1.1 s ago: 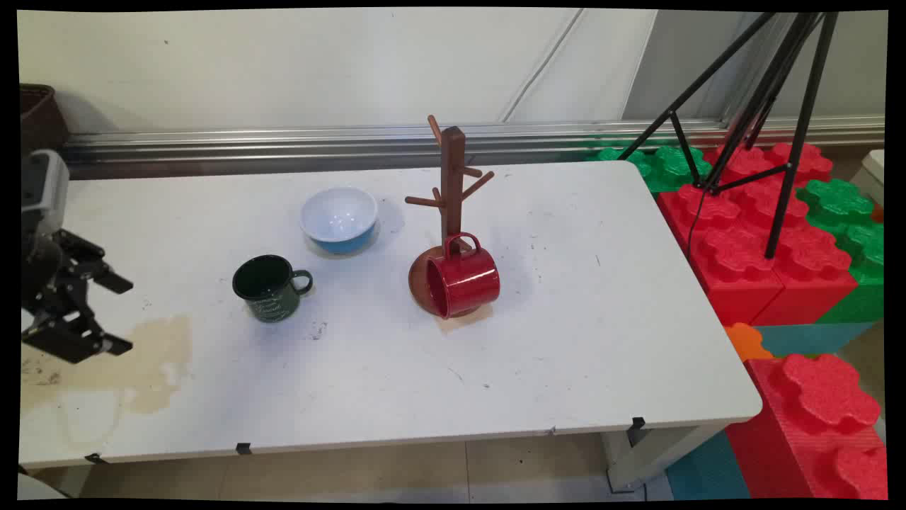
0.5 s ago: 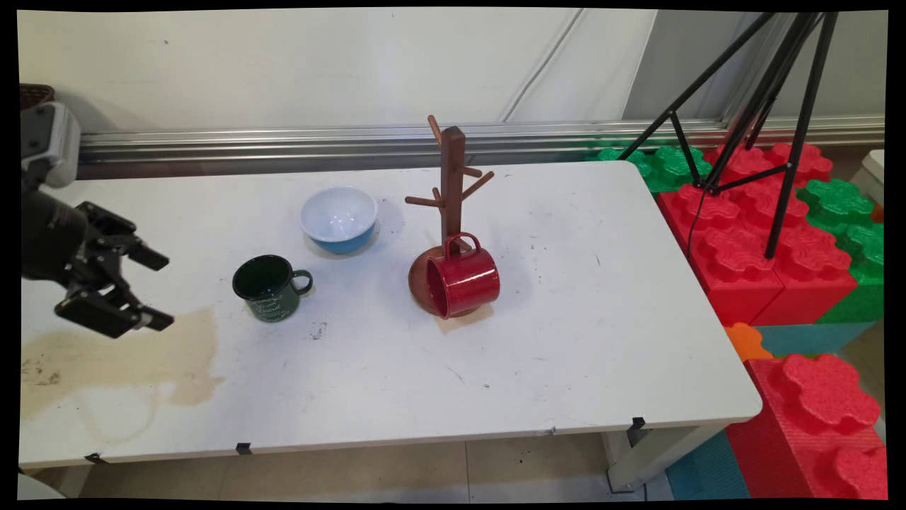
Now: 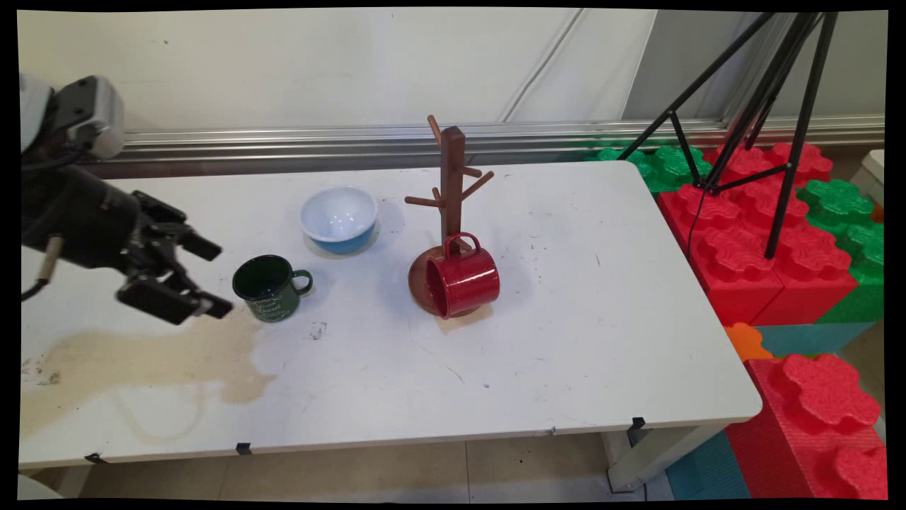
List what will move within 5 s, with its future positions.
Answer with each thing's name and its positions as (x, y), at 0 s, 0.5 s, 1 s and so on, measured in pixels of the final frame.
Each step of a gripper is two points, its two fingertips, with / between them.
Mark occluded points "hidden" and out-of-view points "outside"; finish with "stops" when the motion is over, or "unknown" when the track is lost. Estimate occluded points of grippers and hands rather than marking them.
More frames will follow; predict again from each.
black robot gripper: (231, 307)/(219, 252) (308, 299)/(289, 247) (377, 298)/(346, 255) (418, 305)/(384, 265) (444, 309)/(411, 272) (469, 313)/(437, 279) (480, 312)/(449, 282) (492, 313)/(460, 283) (487, 309)/(461, 285) (482, 306)/(461, 286) (478, 303)/(463, 288)

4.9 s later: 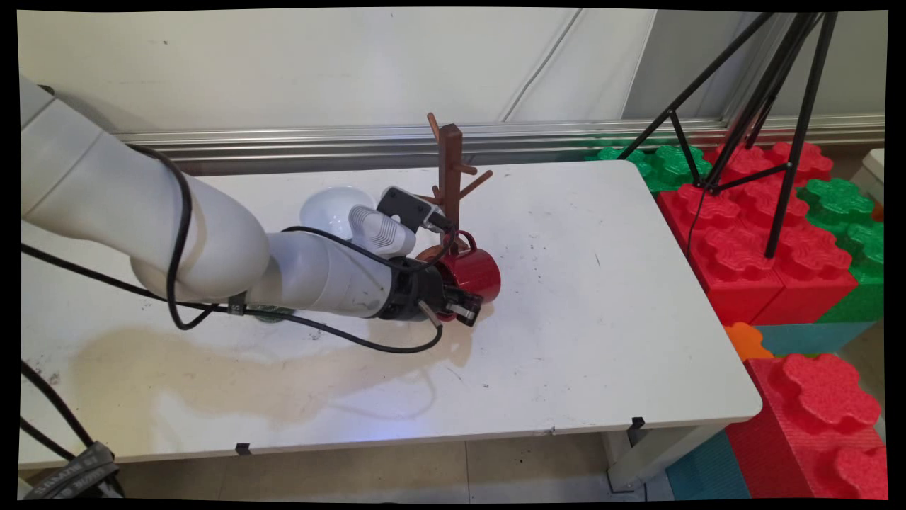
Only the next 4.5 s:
red mug: (463, 279) (469, 276) (476, 272) (471, 284) (459, 306) (433, 314) (391, 305) (355, 299) stops
black robot gripper: (477, 303)/(462, 288) (482, 301)/(470, 289) (488, 300)/(479, 290) (481, 314)/(474, 305) (466, 338)/(460, 329) (437, 347)/(432, 337) (389, 338)/(387, 329) (349, 330)/(349, 322) stops

